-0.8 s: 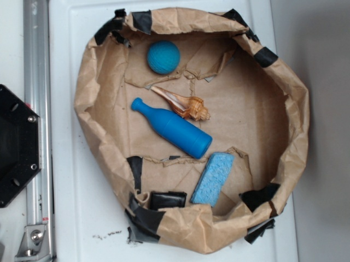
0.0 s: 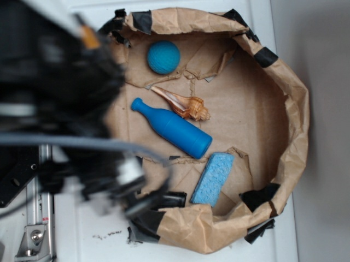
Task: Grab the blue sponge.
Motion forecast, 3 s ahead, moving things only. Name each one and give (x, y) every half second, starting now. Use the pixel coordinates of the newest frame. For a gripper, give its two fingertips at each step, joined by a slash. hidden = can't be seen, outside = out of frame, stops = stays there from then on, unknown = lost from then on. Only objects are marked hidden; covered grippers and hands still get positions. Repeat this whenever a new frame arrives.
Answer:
blue sponge: (212, 180) hidden hidden hidden hidden hidden (198, 123)
black robot gripper: (90, 112)/(112, 172) (124, 131)/(148, 176) (157, 150)/(184, 180) (190, 169)/(219, 184) (194, 162)/(219, 178) (191, 141)/(210, 164) (191, 109)/(204, 139)

